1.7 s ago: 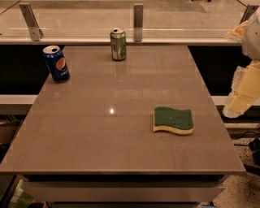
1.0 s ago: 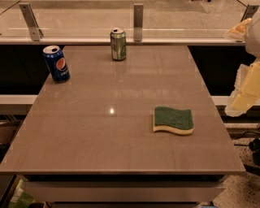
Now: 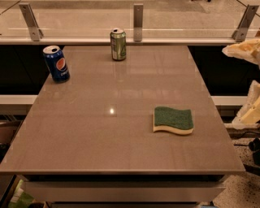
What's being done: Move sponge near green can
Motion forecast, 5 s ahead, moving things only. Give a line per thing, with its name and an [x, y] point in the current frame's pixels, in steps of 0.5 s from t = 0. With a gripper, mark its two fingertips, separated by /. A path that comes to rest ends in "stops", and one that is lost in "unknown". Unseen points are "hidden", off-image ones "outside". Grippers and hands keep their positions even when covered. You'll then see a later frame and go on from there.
robot gripper: [223, 51]/[235, 126] [217, 57]/[228, 127] [213, 61]/[223, 127] [210, 63]/[219, 127] [209, 67]/[217, 129] [207, 72]/[215, 132] [203, 76]/[211, 135] [197, 80]/[207, 137] [191, 83]/[202, 138] [185, 87]/[198, 141] [180, 91]/[193, 145]

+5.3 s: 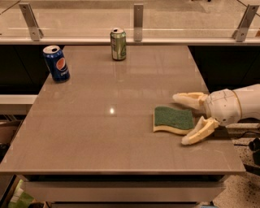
green and yellow sponge: [173, 120] [172, 119] [171, 118] [170, 116] [170, 107] [169, 99] [167, 89] [164, 76] [161, 63] [158, 59] [155, 54]
robot gripper: [173, 97]/[184, 142] [171, 105]/[176, 132] [170, 106]/[175, 131] [169, 103]/[174, 127] [169, 95]/[173, 119] [169, 88]/[173, 110] [168, 77]/[171, 99] [166, 65]/[168, 85] [163, 53]/[165, 72] [161, 50]/[160, 67] [158, 46]/[156, 63]

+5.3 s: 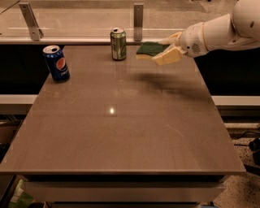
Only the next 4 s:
green and yellow sponge: [153, 51] [151, 52] [149, 53] [148, 56] [145, 58] [140, 61] [136, 61] stops
robot gripper: [157, 44]/[154, 60] [155, 45]/[151, 60] [153, 47]/[147, 61] [152, 50]/[146, 64] [150, 52]/[143, 66] [145, 54]/[139, 67] [141, 56]/[135, 68] stops

